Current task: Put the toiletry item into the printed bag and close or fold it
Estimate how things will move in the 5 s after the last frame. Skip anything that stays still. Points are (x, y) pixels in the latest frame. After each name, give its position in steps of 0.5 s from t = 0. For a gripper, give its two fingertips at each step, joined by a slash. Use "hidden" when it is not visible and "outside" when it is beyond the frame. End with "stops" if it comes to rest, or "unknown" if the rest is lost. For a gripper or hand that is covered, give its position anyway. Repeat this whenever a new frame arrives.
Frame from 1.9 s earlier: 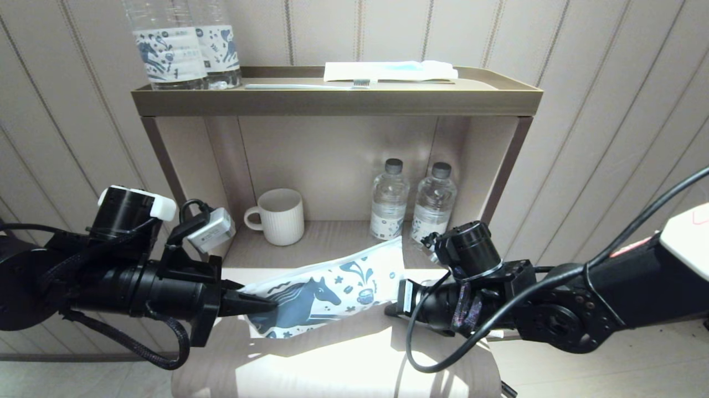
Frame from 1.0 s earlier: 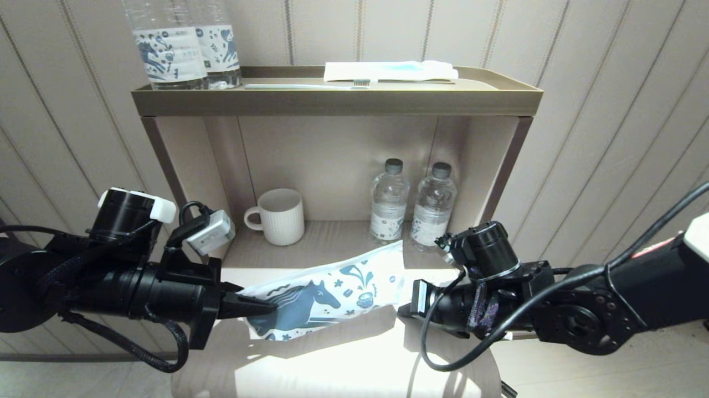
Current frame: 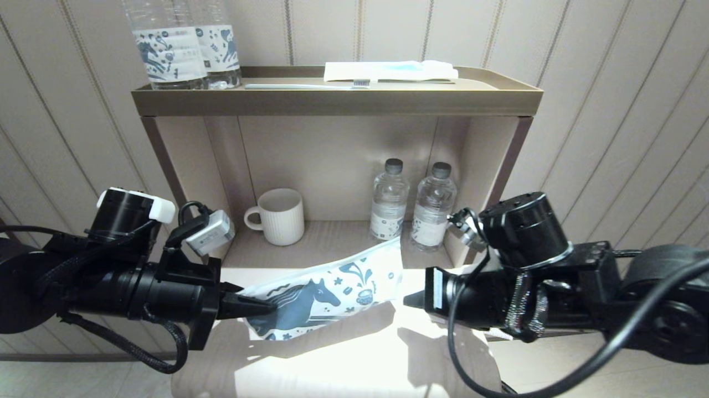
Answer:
robot's right gripper: (407, 302)/(409, 303) (518, 333)/(520, 332) (576, 369)/(605, 348) outside/(590, 355) (522, 384)/(567, 336) (525, 386)/(565, 332) (526, 372)/(560, 314) (515, 368)/(545, 310) (506, 358)/(535, 302) (509, 355)/(532, 297) (504, 351)/(528, 293)

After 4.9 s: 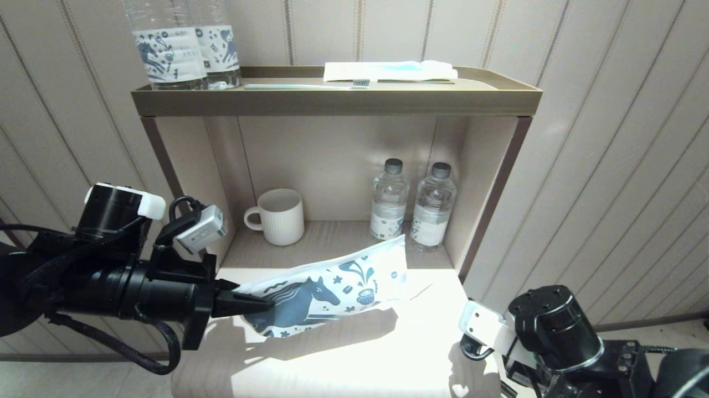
white pouch with blue horse print: (327, 290) (327, 289) (328, 288) (327, 287) (328, 285) (322, 274) (335, 269) (351, 265) (362, 277) (373, 288) (376, 290)
white comb: (465, 321) (462, 316) (458, 310) (454, 299) (451, 283) (454, 266) (457, 262) (460, 261) (469, 296) (476, 323) (484, 313)
robot's left gripper: (273, 306)/(274, 307) (273, 305)/(274, 306) (274, 303)/(274, 305) (274, 304)/(274, 305) (276, 301)/(276, 302) (273, 289)/(273, 290) (268, 284)/(269, 286) (297, 263)/(298, 264) (314, 263)/(315, 264) (323, 276)/(324, 278) (324, 281)/(325, 283)
robot's right gripper: (505, 351)/(529, 293) (510, 338)/(522, 308) (510, 323)/(511, 321) (504, 309)/(505, 307) (495, 309)/(496, 308) (494, 306)/(495, 304) (502, 312)/(504, 311) (510, 318)/(512, 316) (549, 353)/(550, 350) (537, 349)/(538, 346) (554, 323)/(555, 320)

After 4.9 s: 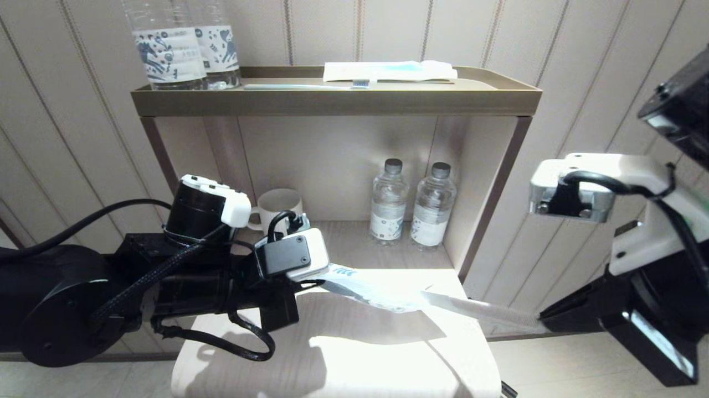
white pouch with blue horse print: (377, 290) (375, 290) (364, 277) (339, 264) (326, 259) (330, 254) (332, 252) (333, 256) (333, 260) stops
robot's left gripper: (324, 280)/(325, 282) (325, 283)/(326, 285) (322, 276)/(323, 278) (288, 265)/(289, 267) (281, 260)/(281, 261) (284, 262)/(285, 263) (285, 260)/(286, 261) (285, 263)/(286, 264) stops
robot's right gripper: (544, 328)/(545, 325) (539, 299)/(540, 297) (510, 304)/(511, 301) (474, 285)/(475, 284) (449, 304)/(479, 290) (412, 304)/(456, 290) (399, 309)/(447, 296) (387, 299)/(436, 290) (379, 287)/(429, 282) (391, 287)/(439, 282) (413, 290)/(421, 289)

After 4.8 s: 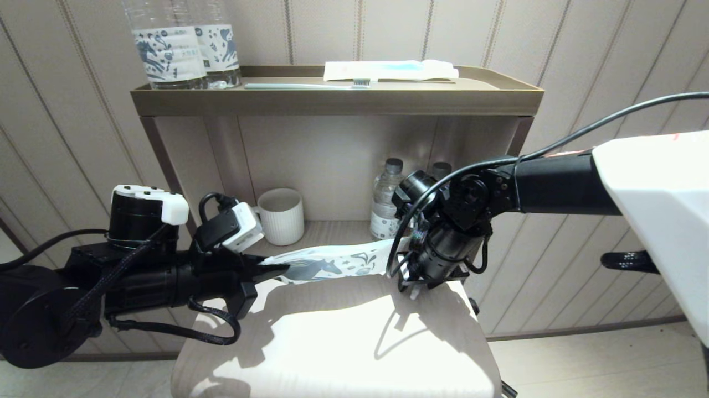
white pouch with blue horse print: (335, 262) (336, 262) (345, 270) (361, 280) (377, 290) (388, 297) stops
small white toothpaste tube: (417, 287) (420, 290) (458, 290) (449, 303) (440, 317) (433, 328) (429, 332) (425, 332) (420, 329) (415, 325) (415, 321)
robot's left gripper: (288, 268)/(288, 269) (288, 268)/(288, 269) (297, 274)/(298, 275) (317, 272)/(318, 273) (337, 291)/(337, 292) (337, 294)/(337, 295) (336, 293)/(337, 294) (335, 297)/(336, 299) stops
robot's right gripper: (403, 289)/(431, 286) (420, 292)/(421, 292) (451, 280)/(453, 280) (452, 261)/(454, 261) (446, 318)/(448, 318) (438, 350)/(440, 350) (431, 356)/(433, 356) (429, 343)/(431, 343) (429, 341)/(432, 342) (415, 338)/(417, 339) (418, 334)/(420, 334)

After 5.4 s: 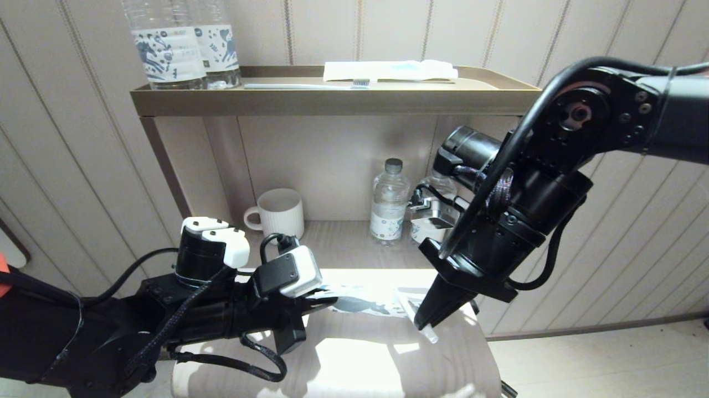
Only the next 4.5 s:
white pouch with blue horse print: (388, 302) (388, 303) (393, 313) (396, 314) (398, 315) (401, 315) (403, 312) (405, 308) (409, 301) (404, 292)
robot's left gripper: (336, 300)/(337, 302) (336, 301)/(337, 302) (338, 306)/(339, 307) (345, 316)/(345, 318) (346, 320)/(347, 322) (346, 320)/(346, 322) (349, 319)/(349, 321) (355, 305)/(356, 307) (357, 299)/(358, 300) (356, 294)/(357, 295)
robot's right gripper: (420, 330)/(422, 331) (414, 331)/(416, 331) (411, 336)/(413, 336) (410, 332)/(412, 332) (402, 323)/(407, 324) (385, 316)/(424, 327) (388, 305)/(441, 317) (412, 313)/(462, 303) (398, 282)/(443, 255) (410, 260)/(412, 259)

